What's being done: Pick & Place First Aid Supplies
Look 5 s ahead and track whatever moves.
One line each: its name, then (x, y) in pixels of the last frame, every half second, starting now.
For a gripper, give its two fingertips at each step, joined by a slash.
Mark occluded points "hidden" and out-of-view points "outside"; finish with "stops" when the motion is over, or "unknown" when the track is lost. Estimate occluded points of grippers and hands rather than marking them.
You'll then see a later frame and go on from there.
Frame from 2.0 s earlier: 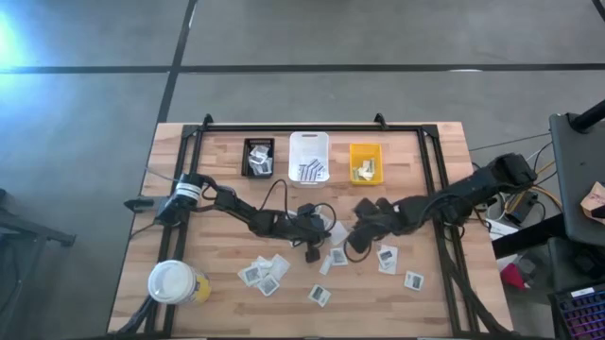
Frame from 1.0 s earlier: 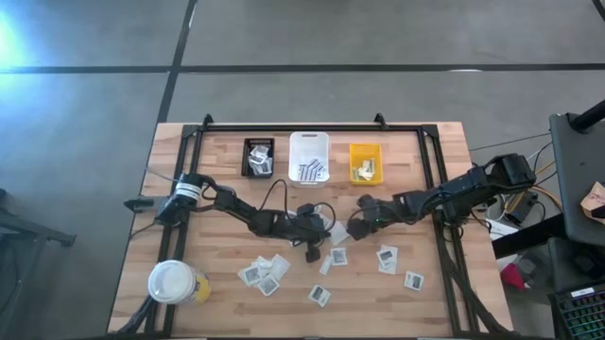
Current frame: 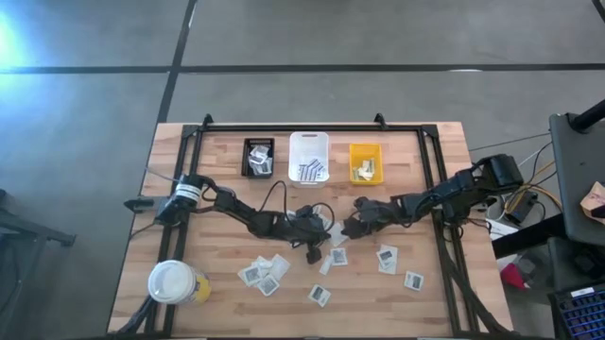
large white packet with blue print: (337, 233) (337, 234) (336, 234) (335, 235) (334, 235) (333, 236) (331, 233) (330, 232) (322, 225) (310, 205) (309, 160)
robot's left gripper: (327, 239)/(327, 239) (327, 238)/(327, 238) (327, 238)/(327, 238) (328, 238)/(328, 238) (327, 238)/(327, 239) (327, 234)/(328, 244) (318, 229)/(319, 239) (298, 221)/(298, 231) (278, 213)/(278, 223) (270, 201)/(271, 211) (269, 200)/(270, 210)
robot's right gripper: (341, 235)/(347, 233) (341, 238)/(344, 237) (340, 240)/(342, 240) (341, 238)/(341, 238) (341, 239)/(341, 239) (341, 238)/(341, 238) (340, 238)/(340, 238) (338, 237)/(338, 237) (331, 231)/(331, 231) (319, 213)/(319, 213) (315, 168)/(315, 168)

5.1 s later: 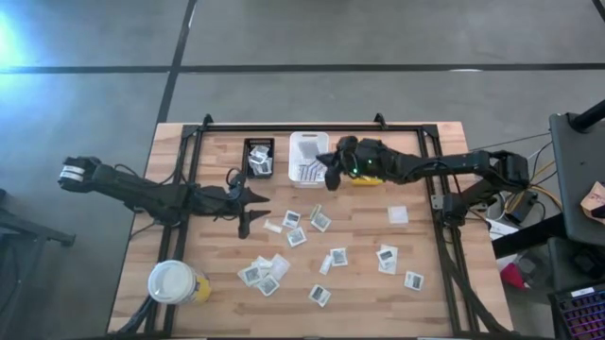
large white packet with blue print: (309, 150) (309, 147) (311, 162) (311, 166) stops
robot's left gripper: (269, 200)/(270, 210) (268, 199)/(270, 210) (268, 200)/(270, 210) (268, 200)/(270, 210) (267, 200)/(269, 210) (265, 204)/(267, 213) (265, 219)/(265, 228) (273, 230)/(273, 240) (295, 219)/(296, 230) (314, 214)/(315, 224) (320, 215)/(320, 225)
robot's right gripper: (316, 158)/(316, 158) (314, 153)/(314, 153) (311, 172)/(311, 172) (313, 173)/(313, 172) (310, 169)/(313, 165) (315, 186)/(317, 181) (321, 208)/(322, 204) (328, 222)/(330, 218) (344, 225)/(346, 223) (351, 222)/(352, 220) (344, 223)/(345, 222)

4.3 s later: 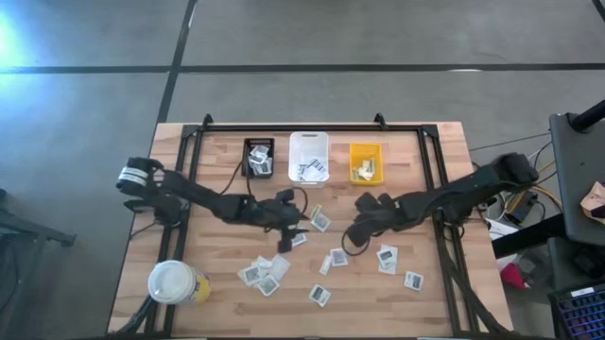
robot's left gripper: (309, 220)/(309, 230) (317, 214)/(318, 224) (320, 219)/(320, 228) (318, 224)/(318, 225) (318, 221)/(318, 221) (317, 221)/(317, 221) stops
robot's right gripper: (355, 221)/(357, 219) (344, 223)/(345, 221) (342, 224)/(343, 222) (341, 226)/(342, 224) (333, 225)/(334, 223) (330, 220)/(331, 219) (329, 216)/(331, 214) (327, 220)/(331, 217) (330, 220)/(334, 217) (327, 223)/(332, 220) (325, 228)/(329, 225)

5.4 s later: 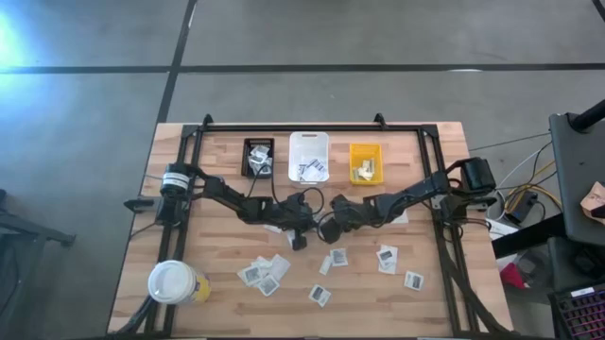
small white packet with gray label: (320, 225) (320, 225) (320, 225) (320, 228) (320, 235) (315, 239) (309, 238) (307, 234) (306, 232) stops
robot's left gripper: (317, 226)/(317, 226) (317, 226)/(317, 226) (318, 224)/(318, 224) (310, 218)/(311, 226) (304, 214)/(304, 223) (303, 227)/(302, 234) (302, 228)/(302, 235) (303, 232)/(301, 239) (304, 229)/(303, 234) (304, 226)/(304, 227) (304, 226)/(304, 227)
robot's right gripper: (324, 230)/(327, 228) (325, 230)/(325, 230) (325, 230)/(325, 230) (326, 231)/(326, 231) (325, 237)/(325, 237) (322, 243)/(322, 242) (314, 238)/(314, 238) (312, 234)/(312, 234) stops

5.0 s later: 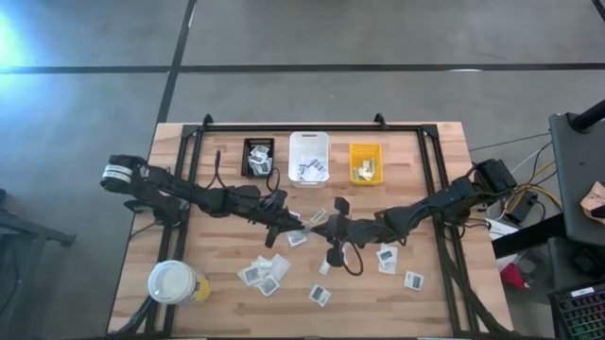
small white packet with gray label: (307, 229) (305, 223) (291, 202) (268, 164) (263, 159) (263, 161) (262, 158) (261, 157) hidden hidden hidden
robot's left gripper: (304, 226)/(304, 227) (302, 223)/(302, 223) (290, 200)/(290, 200) (262, 160)/(262, 160) (256, 152)/(256, 152) (262, 159)/(262, 159) (257, 154)/(260, 156) (261, 153)/(267, 157) (267, 160)/(272, 165) (262, 155)/(266, 158) (265, 155)/(270, 159)
robot's right gripper: (312, 231)/(312, 231) (313, 234)/(315, 227) (322, 233)/(324, 225) (322, 233)/(323, 227) (322, 232)/(323, 227) (322, 236)/(323, 231) stops

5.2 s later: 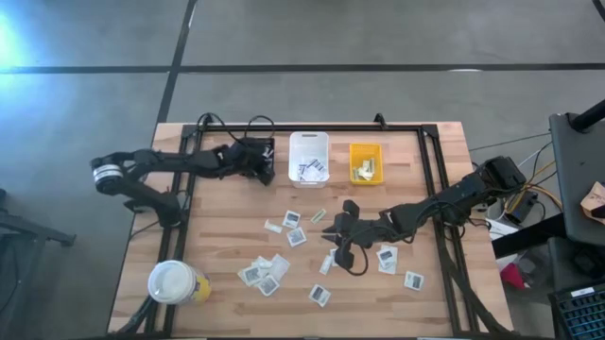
robot's left gripper: (266, 158)/(270, 162) (257, 147)/(262, 151) (252, 144)/(257, 148) (265, 161)/(268, 166) (273, 201)/(275, 208) (283, 221)/(285, 227) (290, 229)/(291, 236) stops
robot's right gripper: (322, 237)/(323, 233) (322, 237)/(323, 233) (322, 237)/(323, 233) (324, 243)/(324, 240) (328, 254)/(328, 251) (328, 255)/(328, 252) (316, 257)/(317, 254) (304, 258)/(305, 256) (303, 245)/(304, 242) stops

